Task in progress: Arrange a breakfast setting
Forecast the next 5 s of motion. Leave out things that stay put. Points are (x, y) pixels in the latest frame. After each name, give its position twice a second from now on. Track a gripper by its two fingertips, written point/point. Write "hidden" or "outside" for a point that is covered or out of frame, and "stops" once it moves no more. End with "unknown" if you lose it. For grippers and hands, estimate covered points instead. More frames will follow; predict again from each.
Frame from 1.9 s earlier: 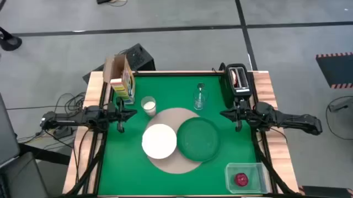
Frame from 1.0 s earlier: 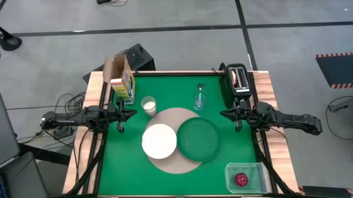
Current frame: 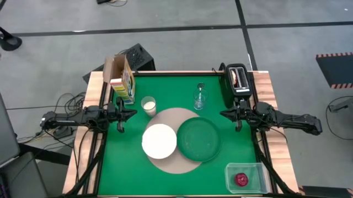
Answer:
robot's left gripper: (138, 112)/(138, 112) (137, 112)/(138, 112) (137, 112)/(137, 112) (137, 113)/(137, 113) (137, 110)/(137, 110) (136, 106)/(136, 110) (134, 105)/(135, 110) (129, 96)/(131, 102) (121, 81)/(125, 86) (116, 81)/(122, 86) (117, 79)/(122, 84)

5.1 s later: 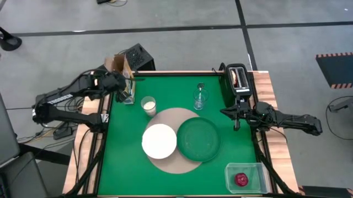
colorful cereal box: (122, 80) (120, 80) (119, 81) (117, 81) (115, 79) (115, 76) (120, 71) (135, 72) (146, 75) (157, 78) (165, 83)
robot's left gripper: (116, 78)/(121, 83) (122, 84)/(125, 89) (126, 90)/(126, 90) (123, 91)/(123, 91) (123, 92)/(123, 92) (125, 92)/(125, 92) (126, 83)/(126, 83) (137, 80)/(137, 80) (141, 80)/(141, 80) (155, 86)/(155, 86) (167, 89)/(167, 89)
robot's right gripper: (220, 111)/(220, 110) (220, 111)/(220, 110) (220, 111)/(220, 110) (220, 111)/(220, 110) (220, 111)/(220, 110) (220, 112)/(220, 107) (220, 112)/(222, 102) (219, 112)/(221, 100) (220, 107)/(223, 95) (217, 109)/(221, 94) (214, 108)/(220, 93)

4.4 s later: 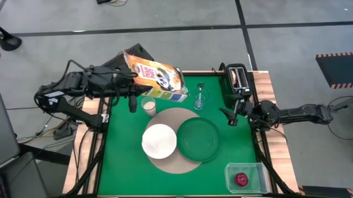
colorful cereal box: (156, 78) (163, 82) (171, 87) (176, 90) (175, 88) (174, 85) (175, 89) (176, 92) (177, 95) (179, 98) (184, 102)
robot's left gripper: (152, 85)/(152, 85) (165, 89)/(165, 89) (171, 93)/(171, 93) (172, 96)/(172, 96) (171, 98)/(171, 98) (170, 99)/(170, 99) (170, 97)/(170, 97) (171, 97)/(171, 97) (171, 97)/(171, 97) (160, 86)/(162, 94) (133, 75)/(136, 83)
robot's right gripper: (219, 108)/(222, 95) (215, 108)/(220, 92) (211, 112)/(215, 97) (202, 107)/(208, 91) (193, 102)/(200, 86) (196, 93)/(206, 79) (194, 104)/(202, 89) (187, 106)/(193, 91) (188, 104)/(192, 94) (189, 107)/(193, 96) (196, 112)/(200, 100)

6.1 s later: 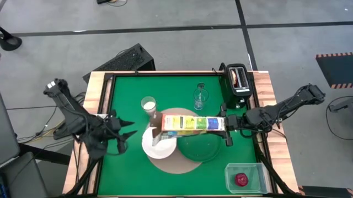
colorful cereal box: (190, 125) (186, 128) (185, 129) (184, 129) (183, 128) (183, 127) stops
robot's left gripper: (135, 123)/(137, 130) (138, 131)/(140, 139) stops
robot's right gripper: (207, 131)/(206, 121) (203, 134)/(202, 124) (202, 133)/(201, 123) (202, 133)/(201, 123) (202, 133)/(201, 122) (201, 130)/(200, 122) (200, 128)/(200, 120) stops

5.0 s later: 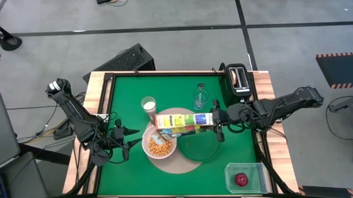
colorful cereal box: (183, 125) (183, 124) (183, 124) (186, 123) (189, 122) (189, 118) (185, 105) (177, 102) (169, 99) (160, 99) (151, 98)
robot's left gripper: (140, 131)/(142, 138) (140, 131)/(142, 138) (140, 131)/(142, 138) (140, 130)/(142, 137) (139, 128)/(142, 134) (140, 128)/(143, 134) (142, 119)/(149, 133) (144, 117)/(151, 132) (150, 111)/(157, 125) (153, 104)/(158, 120) (152, 105)/(156, 114)
robot's right gripper: (200, 127)/(199, 119) (200, 126)/(200, 119) (200, 125)/(200, 118) (204, 126)/(203, 119) (205, 127)/(203, 120) (207, 124)/(206, 117) (206, 114)/(205, 107) (202, 109)/(200, 103) (189, 108)/(187, 101) (179, 108)/(176, 101) (173, 109)/(170, 101)

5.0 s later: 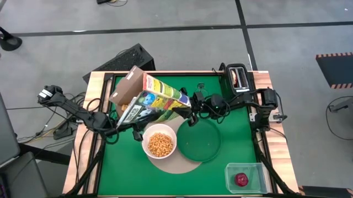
colorful cereal box: (151, 98) (149, 95) (148, 92) (138, 84) (129, 75) (122, 64) (118, 64) (116, 72) (115, 74) stops
robot's left gripper: (152, 105)/(156, 114) (149, 105)/(152, 111) (145, 99)/(148, 105) (146, 101)/(149, 107) (129, 83)/(134, 87) (118, 69)/(125, 71) (116, 73)/(122, 74) (117, 81)/(122, 82) (116, 82)/(121, 82) (114, 82)/(125, 82) (117, 82)/(128, 84)
robot's right gripper: (173, 109)/(170, 101) (176, 111)/(171, 101) (184, 107)/(181, 96) (187, 105)/(186, 94) (198, 124)/(194, 113) (206, 150)/(199, 139) stops

